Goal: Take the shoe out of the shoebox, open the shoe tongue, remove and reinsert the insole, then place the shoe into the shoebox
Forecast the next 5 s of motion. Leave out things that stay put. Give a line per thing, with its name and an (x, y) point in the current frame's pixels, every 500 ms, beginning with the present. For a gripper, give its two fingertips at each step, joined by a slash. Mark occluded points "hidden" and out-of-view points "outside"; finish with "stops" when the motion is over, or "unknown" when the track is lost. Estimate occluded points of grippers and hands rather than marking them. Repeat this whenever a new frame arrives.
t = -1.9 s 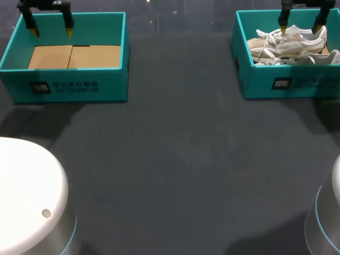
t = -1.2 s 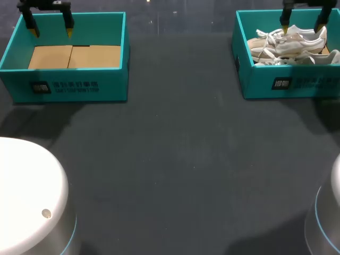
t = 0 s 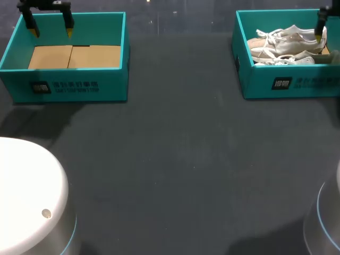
white sneaker: (297, 65) (297, 65) (297, 65) (297, 65) (297, 65) (297, 65) (297, 65) (297, 63) (297, 61) (298, 54) (300, 47)
robot's right gripper: (319, 43)/outside (326, 50)/outside (327, 56)/outside (326, 60)/outside (323, 65)/outside (322, 68)/outside (329, 71)/(336, 72) (330, 69)/(337, 70) (332, 66)/(339, 67) (336, 61)/(339, 61) (338, 56)/outside

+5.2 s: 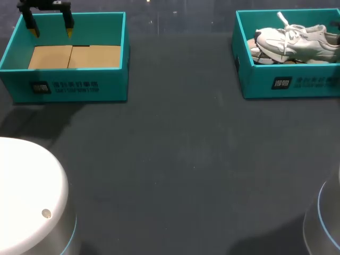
white sneaker: (300, 44) (301, 37) (302, 25) (300, 20) (291, 31) (278, 53) (264, 74) (249, 94) (230, 122) (215, 141) (203, 151)
robot's right gripper: outside outside outside outside outside (326, 56)/(331, 56) (325, 61)/(331, 61) (309, 89)/(314, 89) (287, 125)/(292, 126) (278, 131)/(282, 132) (260, 147)/(265, 148)

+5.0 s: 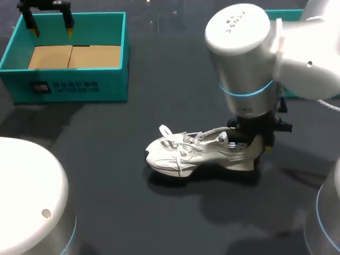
white sneaker: (203, 151) (195, 157) (192, 150) (190, 151) stops
robot's right gripper: (260, 147)/(265, 148) (251, 154)/(256, 154) (247, 148)/(251, 149) (240, 151)/(244, 151) (239, 152)/(243, 152) (233, 151)/(250, 151) (224, 145)/(253, 146) (227, 138)/(260, 133) (236, 137)/(263, 126) (260, 137)/(278, 124) (277, 140)/(279, 131)

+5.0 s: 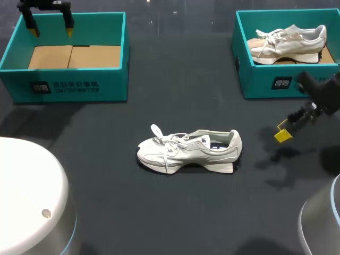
robot's right gripper: (277, 140)/(279, 131) (283, 140)/(284, 129) (285, 144)/(287, 130) (287, 152)/(288, 131) (287, 161)/(286, 136) (284, 163)/(283, 139) (270, 163)/(270, 140) (259, 164)/(259, 142) (248, 164)/(249, 142) (240, 164)/(239, 142) (235, 165)/(234, 143)

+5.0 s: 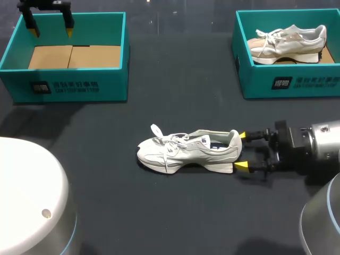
robot's right gripper: (235, 165)/(234, 143) (229, 166)/(228, 144) (225, 166)/(224, 143) (228, 164)/(226, 142) (224, 166)/(221, 145) (220, 167)/(217, 146) (220, 169)/(219, 146) (219, 167)/(218, 147) (220, 166)/(218, 146) stops

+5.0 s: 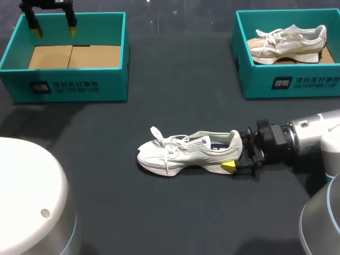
robot's left gripper: (45, 36)/(73, 34) (72, 42)/(102, 41) (79, 45)/(109, 43) (111, 67)/(142, 67) (118, 70)/(150, 71) (156, 96)/(189, 101) (179, 116)/(210, 122) (185, 127)/(216, 134) (184, 135)/(215, 141) (186, 139)/(215, 145) (181, 141)/(210, 148)

